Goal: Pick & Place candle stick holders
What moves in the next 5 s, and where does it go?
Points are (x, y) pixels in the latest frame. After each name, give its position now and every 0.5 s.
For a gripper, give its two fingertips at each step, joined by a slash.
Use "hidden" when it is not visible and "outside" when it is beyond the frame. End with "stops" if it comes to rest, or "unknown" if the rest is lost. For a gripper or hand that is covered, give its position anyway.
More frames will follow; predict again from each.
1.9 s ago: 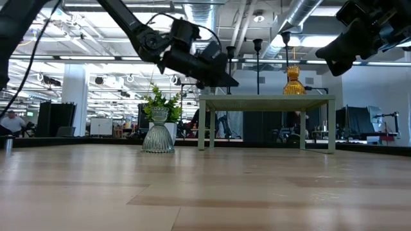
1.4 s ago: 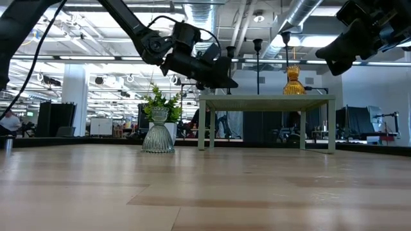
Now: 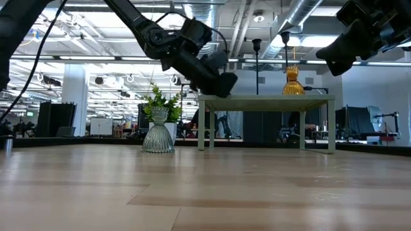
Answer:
clear ribbed glass candlestick holder: (159, 130) (159, 130) (159, 130) (159, 130) (159, 130) (159, 130) (159, 130) (161, 130) (163, 131) (163, 131) (173, 110)
robot's left gripper: (232, 99)/(232, 99) (235, 46)/(235, 46) (165, 1)/(165, 1) (124, 55)/(124, 55) (113, 94)/(112, 94) (127, 110)/(127, 109) (151, 116)/(153, 115) (169, 125)/(173, 124) (175, 124)/(178, 123) (175, 123)/(178, 122) (184, 102)/(186, 98)
robot's right gripper: (317, 55)/(317, 55) (317, 56)/(317, 56) (316, 53)/(316, 53) (307, 42)/(307, 42) (297, 39)/(297, 39) (321, 24)/(321, 24) outside outside stops

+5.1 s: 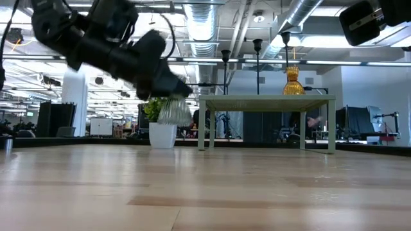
clear ribbed glass candlestick holder: (176, 105) (206, 66) (233, 58) (251, 70) (259, 78) stops
robot's left gripper: (187, 93)/(190, 90) (216, 44)/(220, 39) (243, 50)/(247, 46) (259, 60)/(264, 56) (265, 70)/(270, 67) (266, 74)/(270, 71) (267, 80)/(273, 77) (266, 69)/(273, 65) (263, 50)/(270, 44) (252, 55)/(257, 50) (253, 62)/(253, 62)

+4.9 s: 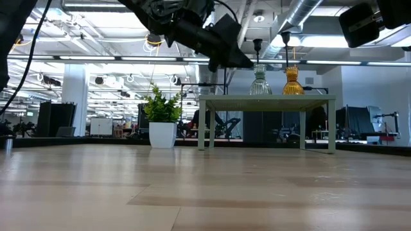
robot's left gripper: (252, 64)/(253, 64) (253, 60)/(253, 60) (257, 71)/(257, 71) (257, 69)/(258, 69) (260, 63)/(260, 63) (244, 47)/(244, 47) (139, 3)/(139, 2) outside outside outside outside
robot's right gripper: outside outside outside outside outside outside (374, 0)/(374, 0) (321, 0)/(321, 0) outside outside outside

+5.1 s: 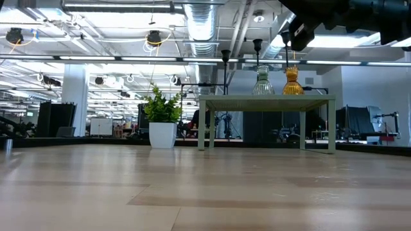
amber ribbed glass candlestick holder: hidden (26, 121) (122, 127) (135, 128) (148, 129) (156, 130) stops
robot's left gripper: outside outside (113, 112)/(112, 111) (148, 120)/(149, 120) (140, 111)/(140, 111) (120, 102)/(120, 102) (120, 86)/(120, 86) (121, 86)/(121, 85) (123, 86)/(122, 85) (135, 110)/(136, 108) (141, 118)/(144, 114)

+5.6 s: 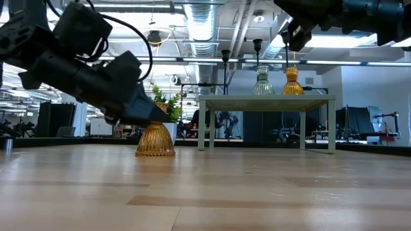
amber ribbed glass candlestick holder: (156, 130) (156, 130) (157, 129) (158, 128) (159, 127) (175, 103) (191, 79) (204, 62) (218, 67) (224, 76) (224, 81)
robot's left gripper: (159, 124)/(165, 119) (161, 124)/(168, 119) (162, 123)/(169, 117) (164, 121)/(168, 118) (166, 118)/(170, 114) (169, 115)/(173, 110) (198, 73)/(200, 66) (212, 36)/(216, 30) (220, 55)/(224, 50) (227, 70)/(231, 66) (227, 77)/(232, 73)

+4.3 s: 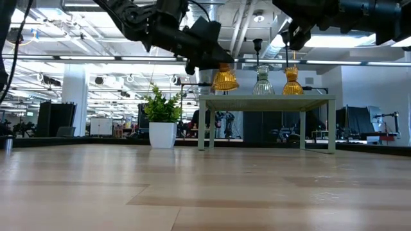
amber ribbed glass candlestick holder: (225, 73) (223, 81) stops
robot's left gripper: (228, 64)/(233, 60) (227, 77)/(232, 74) (228, 76)/(233, 72) (227, 75)/(234, 69) (227, 68)/(233, 61) (217, 45)/(221, 36) (210, 65)/(211, 63) (196, 72)/(196, 72) (178, 72)/(178, 72) (173, 77)/(173, 77) (174, 75)/(174, 75)
robot's right gripper: (274, 0)/(274, 0) (274, 6)/(274, 6) (274, 6)/(274, 6) (274, 6)/(274, 6) (274, 7)/(274, 7) (284, 15)/(284, 15) (298, 34)/(298, 34) (301, 48)/(301, 48) (303, 57)/(303, 57) (288, 2)/(288, 2) outside

